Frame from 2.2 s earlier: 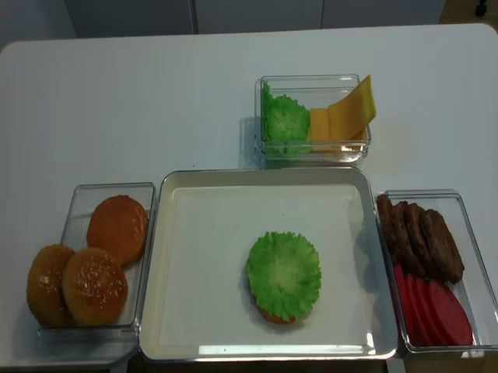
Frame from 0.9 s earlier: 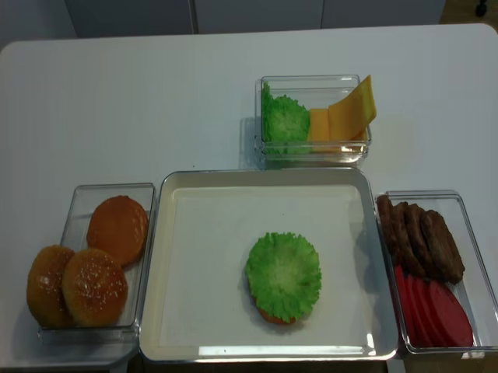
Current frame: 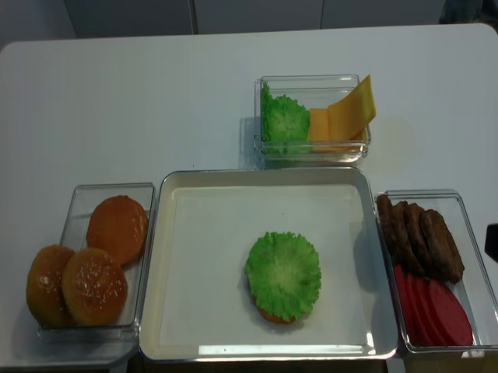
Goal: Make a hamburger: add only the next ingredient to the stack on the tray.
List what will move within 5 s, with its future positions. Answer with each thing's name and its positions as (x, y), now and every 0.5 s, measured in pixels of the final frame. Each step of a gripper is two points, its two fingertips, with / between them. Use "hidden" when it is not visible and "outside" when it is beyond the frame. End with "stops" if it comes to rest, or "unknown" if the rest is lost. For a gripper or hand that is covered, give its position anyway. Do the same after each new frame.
red tomato slice: (405, 303) (405, 303) (405, 303) (405, 303) (405, 303) (406, 304) (408, 301) (410, 285) (397, 232) (320, 241) (309, 250)
black robot gripper: outside outside (435, 268)/(459, 280) (387, 288)/(413, 292) (393, 291)/(417, 292) (398, 292)/(415, 291) (402, 289)/(413, 287) (403, 270)/(413, 268) (389, 218)/(400, 216) (312, 237)/(322, 233) (302, 247)/(311, 242)

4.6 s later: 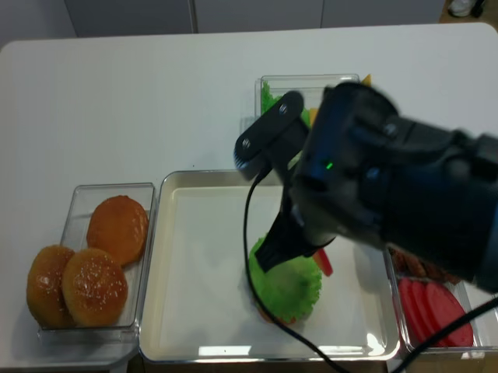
red tomato slice: (314, 246) (308, 250) (302, 255) (300, 259) (290, 272) (285, 279) stops
black robot gripper: (307, 242)/(317, 237) (301, 248)/(311, 243) (295, 255)/(305, 249) (293, 259)/(303, 253) (277, 269)/(299, 256) (305, 225)/(333, 216) outside outside outside outside outside

